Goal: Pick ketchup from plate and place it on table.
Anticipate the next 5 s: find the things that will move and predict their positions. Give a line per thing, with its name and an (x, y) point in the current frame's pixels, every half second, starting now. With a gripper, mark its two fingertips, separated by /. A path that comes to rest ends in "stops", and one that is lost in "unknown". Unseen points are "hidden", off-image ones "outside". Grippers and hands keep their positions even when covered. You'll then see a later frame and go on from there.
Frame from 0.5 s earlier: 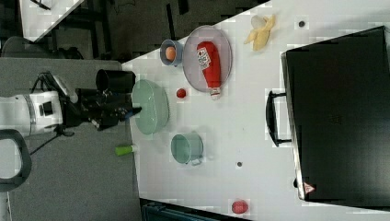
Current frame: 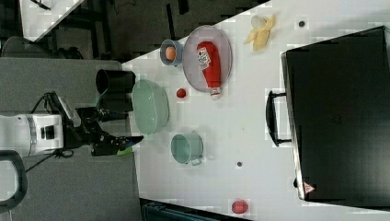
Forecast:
red ketchup bottle: (210, 67) (210, 67) (210, 67) (210, 67) (210, 67) (209, 65) (204, 62) (182, 69) (160, 76) (165, 88) (195, 105)
black robot gripper: (143, 138)/(127, 115) (166, 122)/(151, 106) (188, 107)/(175, 97) (211, 91)/(200, 88) (218, 80)/(205, 79) (222, 72)/(207, 71) (218, 69)/(204, 68) (197, 78)/(183, 76) (176, 87)/(162, 85) (178, 100)/(165, 95) (202, 115)/(188, 107)

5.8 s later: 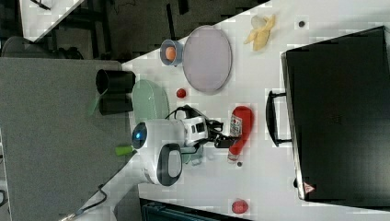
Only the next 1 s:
black robot gripper: (239, 139)/(224, 125) (207, 121)/(188, 107) (157, 120)/(139, 101)

